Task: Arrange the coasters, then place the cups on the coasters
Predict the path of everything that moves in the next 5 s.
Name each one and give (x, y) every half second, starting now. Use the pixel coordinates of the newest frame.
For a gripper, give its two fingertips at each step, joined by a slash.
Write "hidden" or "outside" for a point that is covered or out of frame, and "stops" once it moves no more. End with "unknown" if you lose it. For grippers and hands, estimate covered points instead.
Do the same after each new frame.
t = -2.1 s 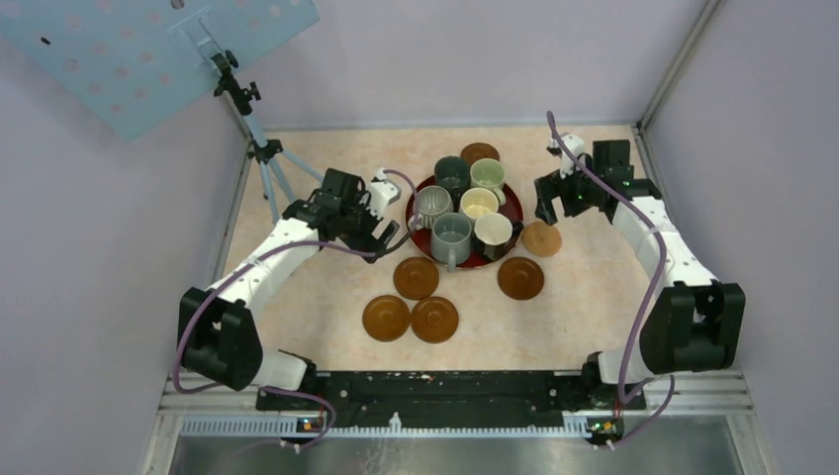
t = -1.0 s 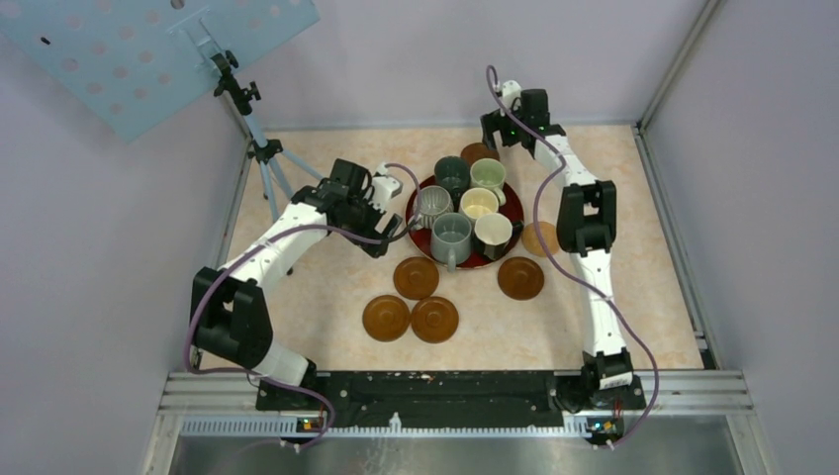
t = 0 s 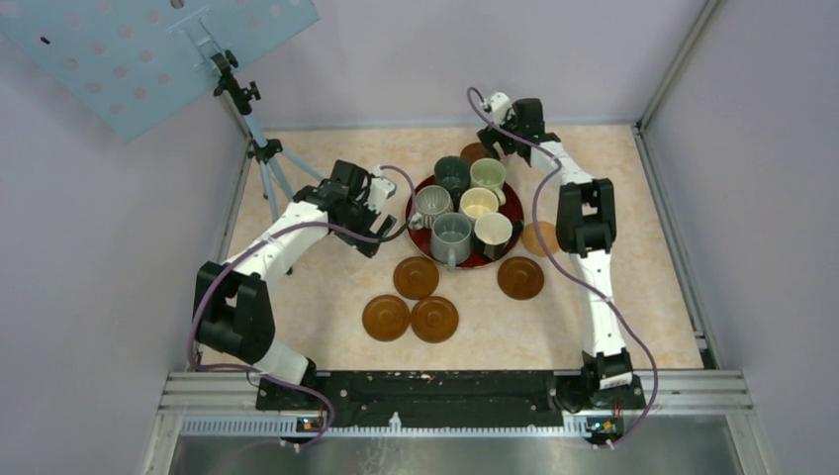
dark brown wooden coaster: (480, 156) (497, 155) (498, 156) (506, 161) (547, 192) (558, 242) (566, 285) stops
brown wooden coaster: (385, 318) (385, 318) (385, 318) (385, 318) (385, 318) (385, 318) (384, 317) (371, 315) (328, 305) (312, 302) (307, 302)
light tan coaster: (540, 239) (540, 239) (540, 239) (540, 239) (540, 239) (534, 249) (530, 257) stops
robot's left gripper: (347, 232)/(375, 252) (347, 236)/(375, 256) (348, 238)/(376, 257) (348, 239)/(376, 258) (353, 247)/(380, 267) (362, 274)/(378, 303) (373, 291)/(382, 315) (362, 295)/(367, 308) (316, 285)/(323, 296) (303, 283)/(308, 293) (305, 246)/(315, 267)
robot's right gripper: (488, 151)/(511, 132) (511, 157)/(534, 140) (507, 146)/(532, 133) (511, 155)/(530, 144) (553, 204)/(568, 196) (562, 269)/(574, 258) (553, 293)/(564, 280) (551, 292)/(563, 277) (550, 291)/(561, 275) (550, 291)/(561, 275) (550, 284)/(561, 267)

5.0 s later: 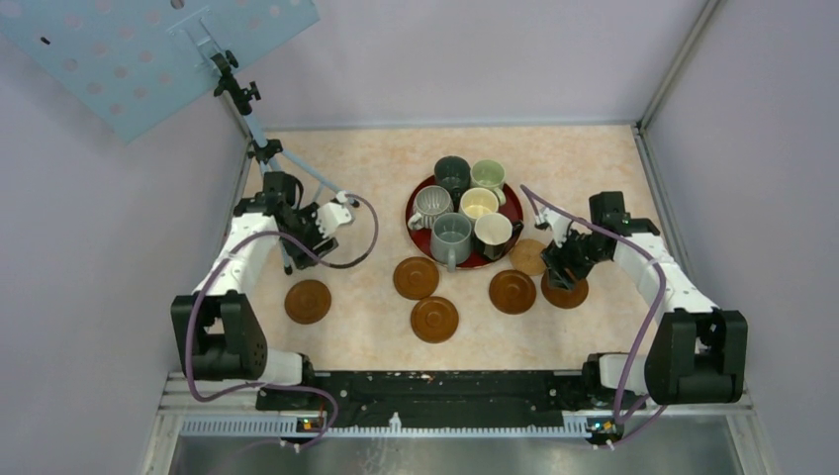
brown wooden coaster: (416, 278) (416, 278) (414, 279) (400, 285) (372, 298) stops
brown wooden coaster: (434, 319) (434, 319) (434, 319) (434, 319) (434, 319) (434, 319) (434, 319) (432, 317) (429, 309) (427, 301) (427, 300)
robot's left gripper: (307, 243)/(318, 265) (385, 244)/(396, 268) (391, 261)/(404, 280) (373, 276)/(382, 290) (348, 288)/(356, 303) (359, 264)/(370, 287) (411, 274)/(419, 301) (421, 290)/(428, 314) (421, 282)/(428, 299) (420, 274)/(429, 292) (413, 252)/(428, 272)
robot's right gripper: (549, 283)/(561, 267) (547, 276)/(560, 260) (548, 270)/(561, 253) (548, 274)/(561, 257) (548, 275)/(560, 258) (546, 273)/(560, 256) (544, 271)/(558, 256) (542, 265)/(557, 252) (541, 265)/(556, 251) (541, 264)/(556, 250) (527, 266)/(540, 254)

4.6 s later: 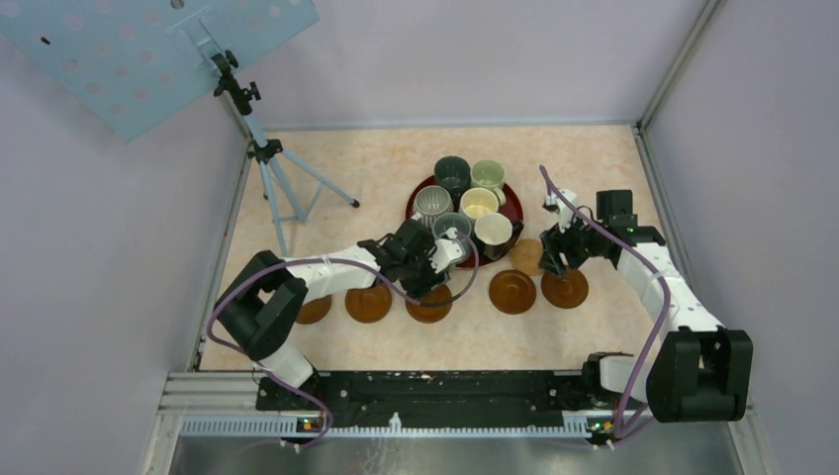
blue-grey mug: (451, 237) (451, 237) (451, 237) (451, 237) (452, 235) (455, 226) stops
black mug with white inside: (493, 236) (493, 236) (493, 236) (493, 236) (494, 233) (496, 224) stops
robot's left gripper: (419, 273)/(429, 293) (408, 252)/(424, 270) (408, 251)/(423, 269) (413, 246)/(428, 261) (415, 247)/(430, 261) (421, 236)/(437, 248) (419, 230)/(436, 243) (403, 226)/(422, 243) (395, 233)/(415, 249) (389, 233)/(410, 249) (387, 233)/(408, 249)
robot's right gripper: (540, 264)/(555, 250) (522, 267)/(535, 254) (509, 267)/(520, 256) (505, 264)/(513, 255) (504, 257)/(513, 250) (505, 248)/(514, 241) (503, 243)/(515, 235) (508, 252)/(520, 236) (511, 287)/(519, 270) (496, 287)/(501, 269) (489, 291)/(494, 273)

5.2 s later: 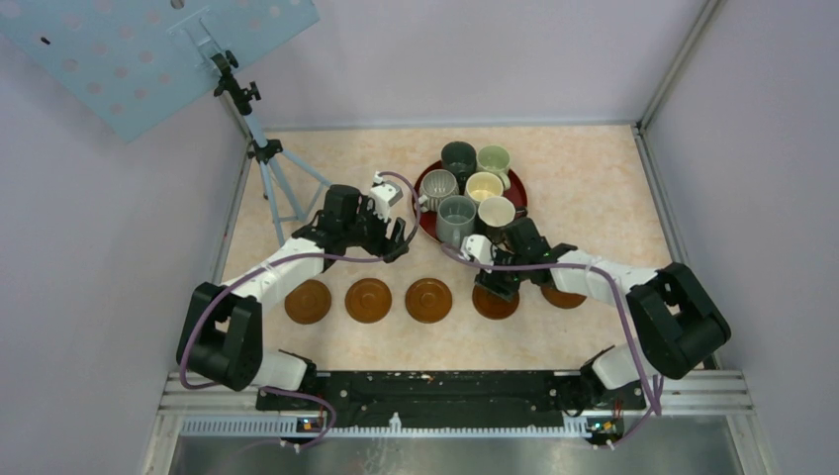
light tan coaster: hidden (526, 251) (526, 251) (526, 251) (526, 251) (526, 251) (526, 251) (526, 251) (558, 258) (611, 285) (615, 296)
robot's right gripper: (487, 291)/(492, 274) (495, 275)/(504, 257) (557, 275)/(572, 263) (565, 275)/(579, 265) (558, 288)/(568, 278) (556, 293)/(568, 281) (544, 255)/(560, 243) (528, 246)/(545, 237) (563, 250)/(579, 241) (615, 283)/(633, 276) (619, 294)/(636, 286)

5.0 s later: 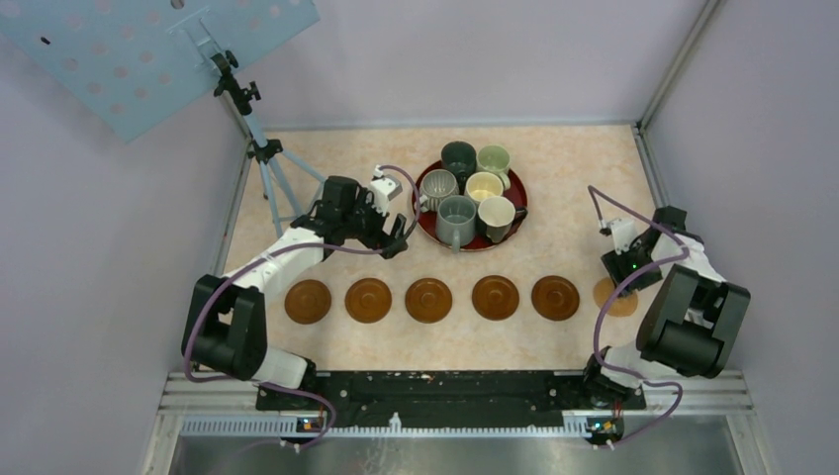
black mug with white inside: (496, 219) (496, 219) (496, 219) (496, 219) (496, 219) (494, 220) (493, 220) (532, 201) (595, 208) (607, 253) (613, 274)
robot's left gripper: (383, 227)/(407, 246) (384, 229)/(407, 248) (386, 228)/(408, 247) (380, 225)/(405, 243) (373, 225)/(400, 241) (372, 224)/(399, 240) (371, 226)/(399, 241) (373, 226)/(400, 241) (382, 215)/(406, 233) (388, 214)/(408, 235) (392, 204)/(409, 228)
robot's right gripper: (619, 294)/(636, 286) (615, 240)/(639, 228) (554, 216)/(568, 190) (524, 224)/(524, 195) (512, 226)/(510, 210) (511, 229)/(510, 219) (510, 230)/(510, 226) (532, 209)/(534, 205) (607, 224)/(610, 222) (623, 279)/(627, 277) (620, 302)/(624, 300)

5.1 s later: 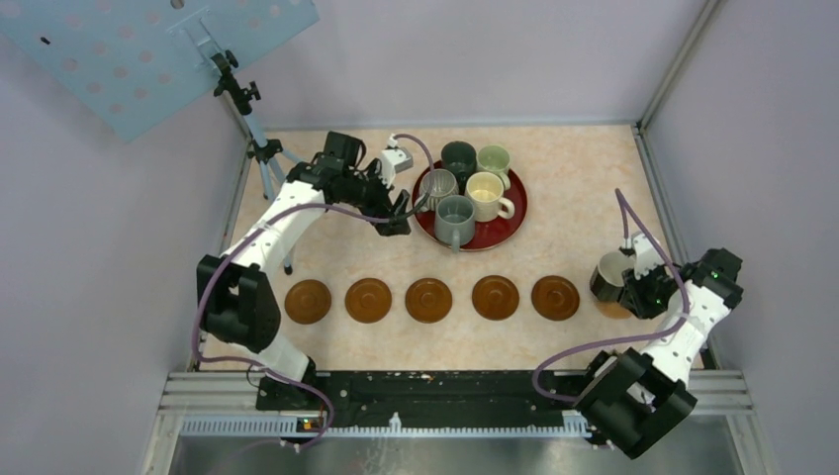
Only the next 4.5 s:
black mug with white inside: (613, 277) (620, 281) (624, 286) stops
robot's left gripper: (393, 208)/(410, 230) (394, 209)/(412, 230) (396, 209)/(414, 229) (398, 208)/(416, 229) (401, 210)/(419, 230) (403, 211)/(421, 231) (404, 211)/(421, 231) (404, 210)/(422, 230) (409, 191)/(431, 213) (437, 213)/(453, 243)
robot's right gripper: (624, 302)/(627, 300) (632, 304)/(635, 302) (632, 309)/(636, 307) (633, 312)/(637, 309) (633, 311)/(637, 309) (636, 311)/(639, 309) (636, 312)/(640, 309) (631, 316)/(647, 303) (633, 298)/(656, 280) (634, 270)/(660, 255)

